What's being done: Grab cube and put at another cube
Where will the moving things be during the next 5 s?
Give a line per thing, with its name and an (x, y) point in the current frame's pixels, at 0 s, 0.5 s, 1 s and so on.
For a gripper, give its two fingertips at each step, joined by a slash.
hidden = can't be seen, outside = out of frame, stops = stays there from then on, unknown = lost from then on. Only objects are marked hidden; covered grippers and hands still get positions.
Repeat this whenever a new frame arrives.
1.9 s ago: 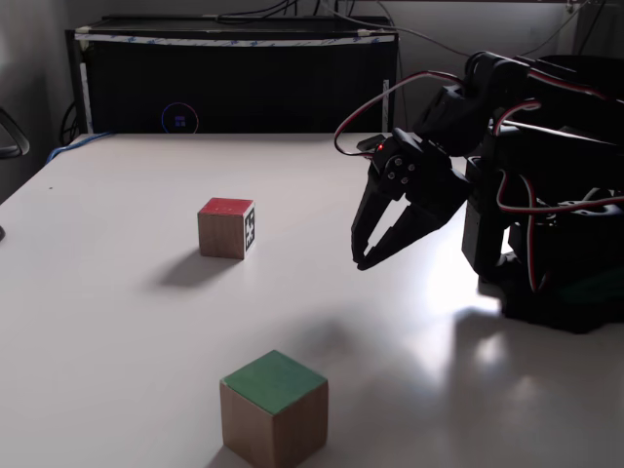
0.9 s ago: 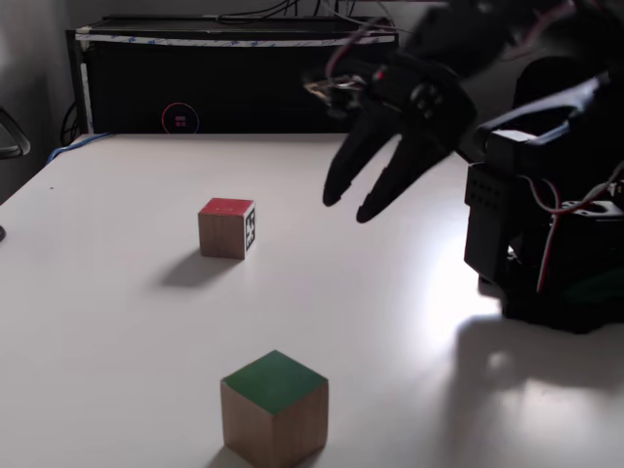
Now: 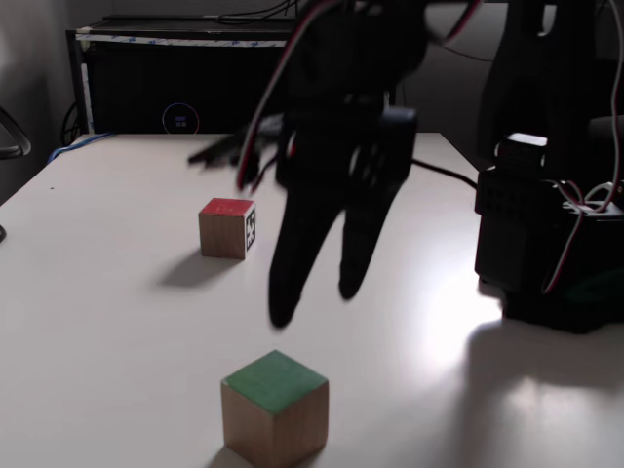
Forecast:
green-topped wooden cube: (274, 410) (274, 410) (274, 410) (277, 410) (282, 408) (272, 365) (244, 262) (245, 175) (244, 142) (241, 145) (239, 149)
black robot gripper: (279, 325)/(347, 297) (260, 381)/(334, 339) (241, 437)/(321, 381) (237, 453)/(314, 394) (243, 443)/(312, 388) (231, 388)/(301, 344) (198, 270)/(281, 248) (209, 176)/(277, 177) (213, 140)/(274, 151) (213, 144)/(271, 153) (213, 147)/(267, 156)

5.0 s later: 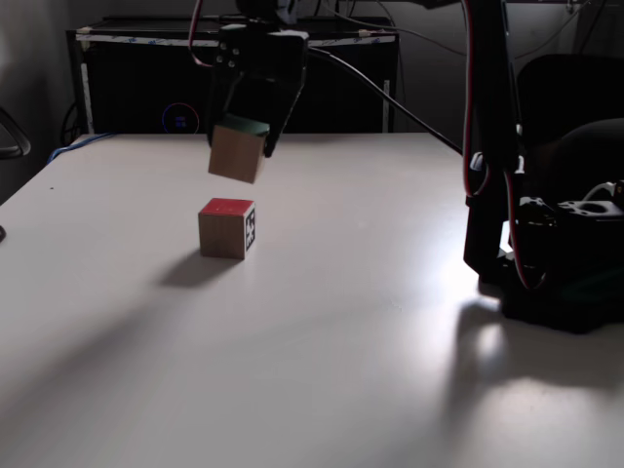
green-topped wooden cube: (239, 149) (227, 166) (226, 175) (227, 175) (226, 179) stops
black robot gripper: (213, 147)/(267, 156) (200, 164)/(256, 173) (200, 173)/(255, 181) (201, 171)/(256, 179) (200, 176)/(255, 185) (198, 178)/(253, 187) (182, 180)/(250, 190) (232, 188)/(281, 198) (282, 195)/(313, 206) (332, 202)/(344, 214) (349, 262)/(352, 270)

